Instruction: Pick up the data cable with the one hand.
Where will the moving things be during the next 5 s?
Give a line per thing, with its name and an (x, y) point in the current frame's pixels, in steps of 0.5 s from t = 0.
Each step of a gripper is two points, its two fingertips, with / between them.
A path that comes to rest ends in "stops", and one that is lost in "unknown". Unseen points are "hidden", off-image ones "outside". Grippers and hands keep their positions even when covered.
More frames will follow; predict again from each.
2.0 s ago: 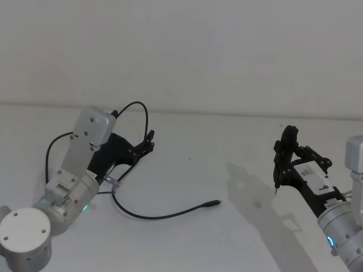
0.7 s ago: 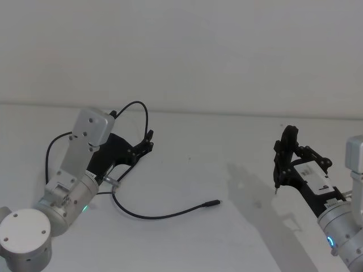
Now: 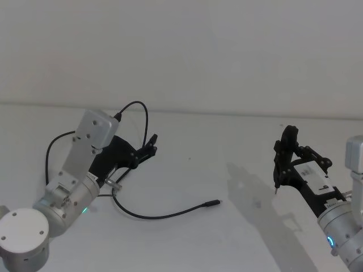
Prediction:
black data cable: (123, 164) (123, 164) (123, 164) (123, 164) (123, 164) (123, 164) (121, 163) (120, 162) (118, 161) (118, 159) (121, 154)
black voltage tester pen: (284, 155) (284, 155) (284, 155) (284, 155) (284, 155) (284, 155) (284, 155) (284, 155) (284, 155) (283, 151) (280, 136)
left gripper: (120, 113)/(156, 135) (137, 128)/(167, 156) (148, 153)/(170, 187) (154, 175)/(170, 211) (160, 182)/(175, 217) (165, 184)/(180, 219) (169, 189)/(179, 215) (172, 195)/(178, 210) (173, 199)/(175, 205) (174, 195)/(176, 199) (180, 182)/(182, 186)
right gripper: (278, 143)/(293, 144) (278, 143)/(293, 144) (278, 143)/(293, 144) (278, 143)/(293, 144) (278, 143)/(293, 144) (278, 143)/(293, 144) (278, 143)/(293, 144) (278, 143)/(293, 144) (278, 143)/(293, 144) (278, 138)/(293, 140) (275, 123)/(290, 125)

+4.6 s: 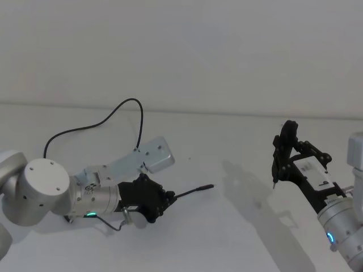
black data cable: (118, 159) (122, 153) (126, 148) (129, 144) stops
black voltage tester pen: (283, 150) (279, 133) (275, 116) (272, 102) (270, 92) (268, 90) stops
left gripper: (174, 194)/(176, 198) (181, 179)/(183, 183) (188, 163)/(190, 168) (193, 154)/(195, 158) stops
right gripper: (277, 137)/(293, 139) (274, 119)/(289, 122) (271, 101)/(285, 104) (268, 86)/(282, 90) (266, 76)/(280, 80) (264, 75)/(278, 79) stops

